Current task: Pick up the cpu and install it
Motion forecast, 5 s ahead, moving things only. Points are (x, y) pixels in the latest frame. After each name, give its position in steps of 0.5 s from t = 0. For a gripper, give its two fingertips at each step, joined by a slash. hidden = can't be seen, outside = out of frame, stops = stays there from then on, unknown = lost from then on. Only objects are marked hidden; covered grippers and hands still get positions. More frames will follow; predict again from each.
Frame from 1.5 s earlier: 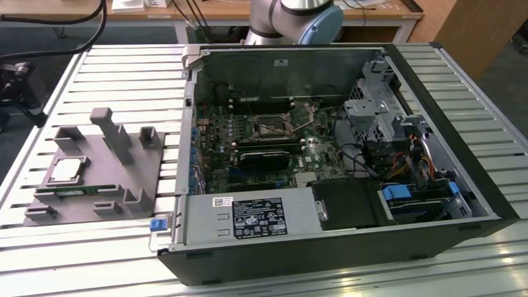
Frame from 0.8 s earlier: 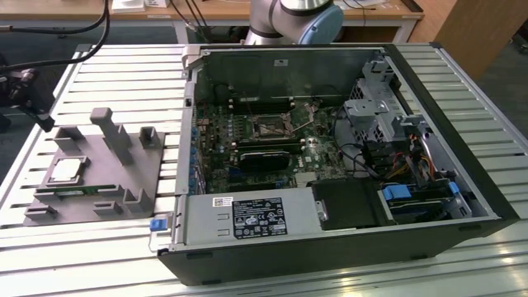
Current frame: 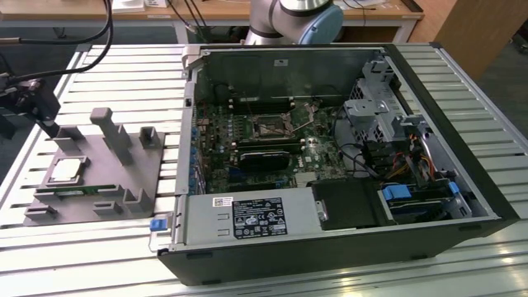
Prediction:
gripper: (65, 165)/(28, 169) (67, 168)/(30, 171) (69, 170)/(32, 173) (70, 171)/(34, 174) (73, 174)/(37, 177) (75, 176)/(39, 180) (77, 179)/(42, 183) (79, 181)/(44, 185) (82, 184)/(47, 187) (83, 186)/(49, 190) (85, 188)/(51, 192)

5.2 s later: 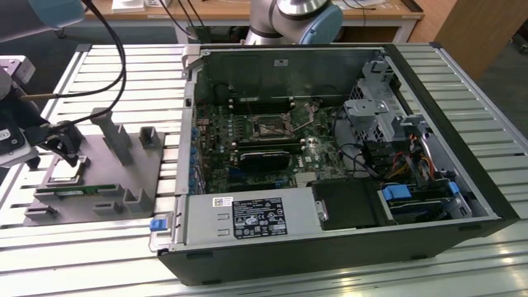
gripper: (85, 189)/(52, 193) (87, 190)/(54, 194) (89, 192)/(56, 195) (90, 193)/(58, 197) (92, 195)/(60, 198) (93, 194)/(61, 197) (94, 193)/(62, 196) (94, 193)/(63, 196) (93, 193)/(65, 196) stops

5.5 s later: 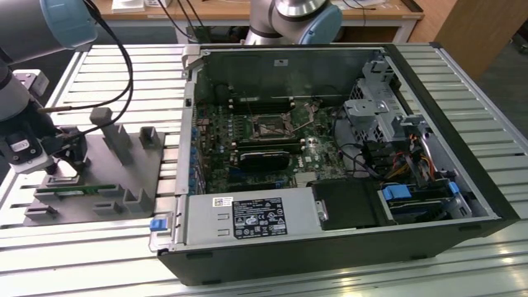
silver square CPU: (66, 169) (63, 167) (61, 165) (59, 163) (58, 162) (57, 160) (55, 158) (53, 157) (52, 155) (49, 152) (47, 149)
gripper: (91, 193)/(68, 196) (89, 192)/(66, 194) (87, 190)/(64, 193) (86, 189)/(63, 191) (85, 188)/(62, 190) (83, 186)/(60, 189) (82, 185)/(58, 188) (80, 183)/(56, 186) (79, 182)/(55, 184) (77, 180)/(52, 182) (74, 178)/(50, 180)

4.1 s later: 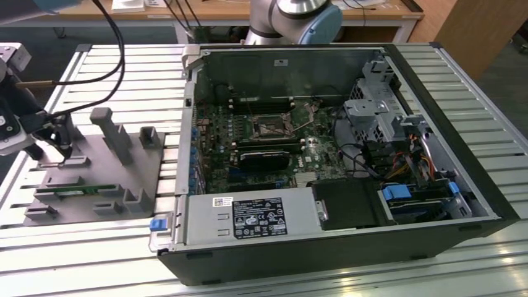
silver square CPU: (51, 154) (49, 152) (46, 149) (44, 146) (41, 144) (39, 141) (37, 139) (35, 137) (33, 135) (32, 133) (30, 131)
gripper: (78, 182)/(54, 184) (76, 180)/(52, 182) (74, 177)/(49, 180) (71, 175)/(46, 177) (69, 173)/(43, 175) (67, 171)/(41, 174) (65, 169)/(39, 172) (63, 167)/(37, 170) (62, 166)/(35, 168) (61, 164)/(34, 167) (59, 163)/(32, 165)

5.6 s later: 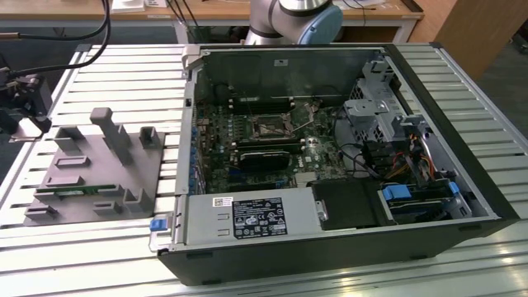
silver square CPU: (27, 129) (26, 128) (25, 127) (24, 126) (22, 125) (21, 123) (20, 122) (19, 120) (18, 119) stops
gripper: (57, 161)/(29, 163) (55, 159)/(28, 162) (54, 159)/(27, 161) (53, 158)/(26, 160) (53, 157)/(25, 160) (52, 156)/(24, 159) (51, 155)/(23, 158) (50, 154)/(21, 157) (49, 153)/(20, 156) stops

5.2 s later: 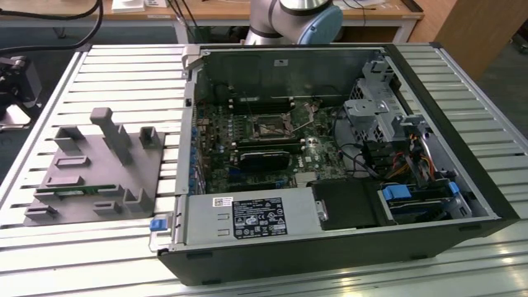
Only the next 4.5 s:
silver square CPU: (14, 116) (12, 114) (10, 111) (8, 108) (5, 105) (3, 102) (2, 99) (1, 97) hidden hidden
gripper: (46, 150)/(17, 153) (43, 148)/(14, 151) (41, 146)/(12, 149) (38, 143)/(8, 146) (36, 141)/(6, 144) (34, 139)/(4, 142) (31, 137)/(0, 139) (26, 132)/outside (20, 126)/outside (13, 120)/outside

